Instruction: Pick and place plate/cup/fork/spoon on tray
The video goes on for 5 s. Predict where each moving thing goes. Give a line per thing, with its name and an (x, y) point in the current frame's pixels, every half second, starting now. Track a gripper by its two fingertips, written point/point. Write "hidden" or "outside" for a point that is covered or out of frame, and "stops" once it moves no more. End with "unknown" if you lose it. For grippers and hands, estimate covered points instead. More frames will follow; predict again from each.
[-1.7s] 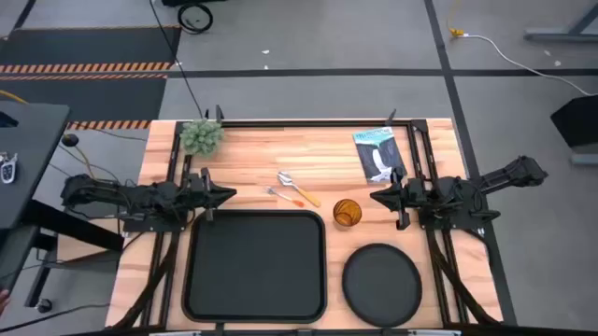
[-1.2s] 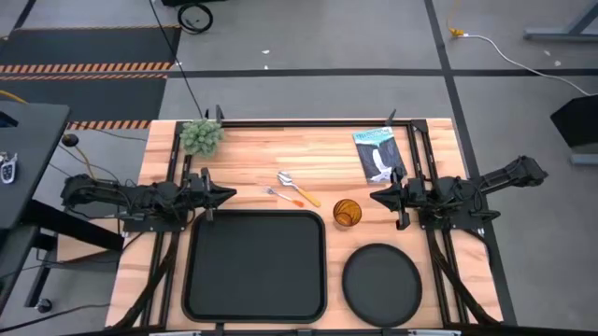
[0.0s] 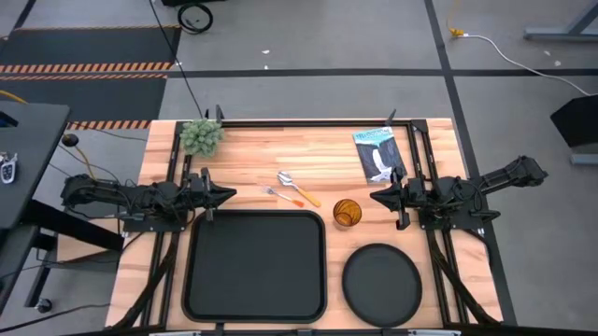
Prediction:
left gripper: (236, 190)/(236, 193) (236, 190)/(236, 193) (234, 185)/(234, 188) (229, 177)/(229, 179) (245, 167)/(245, 169) (285, 162)/(285, 164) (314, 175)/(313, 178) (331, 197)/(329, 203) (339, 207)/(329, 218) (341, 210)/(330, 221) (341, 213)/(332, 222)

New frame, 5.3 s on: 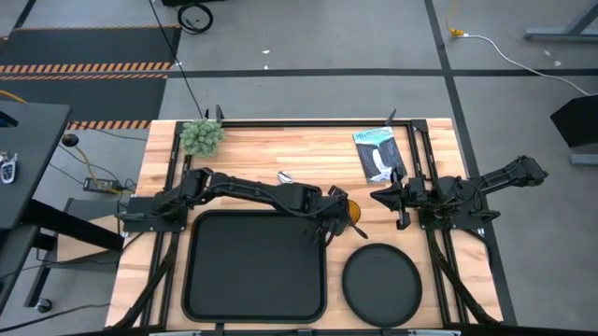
amber glass cup: (347, 214) (344, 211) (343, 208) hidden hidden hidden (279, 215) (288, 217) (299, 221) (305, 223) (304, 222)
left gripper: (339, 216)/(334, 221) (336, 213)/(332, 217) (329, 210)/(326, 214) (314, 211)/(311, 215) (301, 213)/(298, 216) (288, 214)/(285, 218) (275, 215)/(272, 219) (281, 218)/(278, 222) (292, 222)/(289, 226) (298, 224)/(295, 227) (296, 223)/(293, 227)

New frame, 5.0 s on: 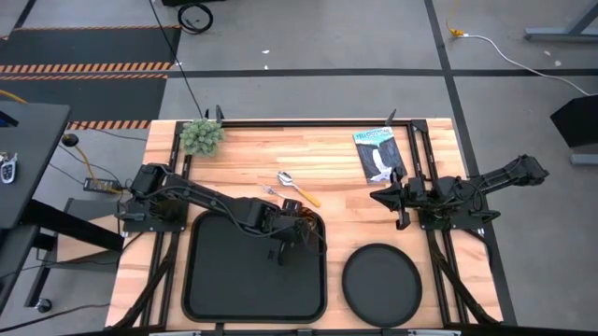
left gripper: (296, 223)/(293, 227) (300, 223)/(294, 230) (305, 221)/(294, 233) (307, 220)/(297, 235) (320, 231)/(309, 246) (332, 253)/(319, 266) (345, 278)/(331, 290) (349, 289)/(334, 300) (351, 292)/(336, 302) (349, 296)/(344, 301) (344, 295)/(340, 298)

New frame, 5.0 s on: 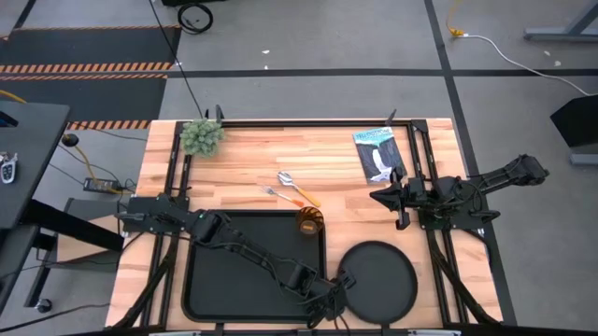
round black plate: (377, 283) (371, 279) (352, 276) (314, 280) (292, 282) (287, 281) (284, 280) stops
left gripper: (344, 295)/(340, 298) (337, 294)/(334, 297) (321, 297)/(318, 300) (293, 310)/(291, 314) (282, 315)/(280, 320) (279, 315)/(278, 320) (278, 310)/(276, 319) (276, 305)/(273, 317) (275, 288)/(272, 303) (274, 254)/(271, 269) (275, 213)/(272, 227)

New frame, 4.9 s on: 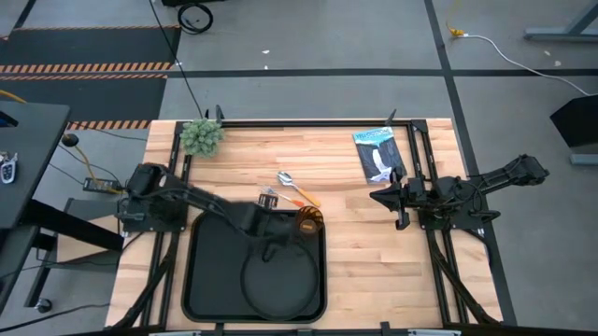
fork with orange handle: (283, 196) (283, 196) (283, 196) (283, 196) (283, 196) (283, 194) (284, 189) (284, 184) (288, 192) (293, 223) hidden
left gripper: (274, 218)/(273, 233) (278, 191)/(271, 201) (278, 184)/(272, 193) (278, 187)/(272, 196) (278, 190)/(274, 196) (277, 189)/(275, 192) (277, 184)/(275, 187) (278, 179)/(276, 182) (280, 187)/(278, 190) (279, 221)/(278, 224) (256, 240)/(254, 241)

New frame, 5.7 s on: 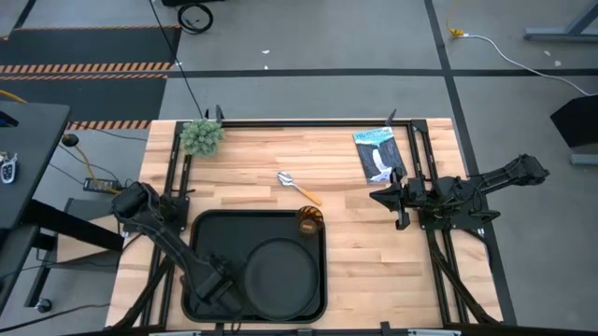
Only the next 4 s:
left gripper: (224, 266)/(221, 266) (228, 263)/(225, 263) (229, 260)/(226, 260) (232, 260)/(226, 260) (235, 257)/(227, 257) (242, 247)/(231, 247) (264, 210)/(254, 215) (279, 189)/(271, 196) (291, 175)/(283, 183)

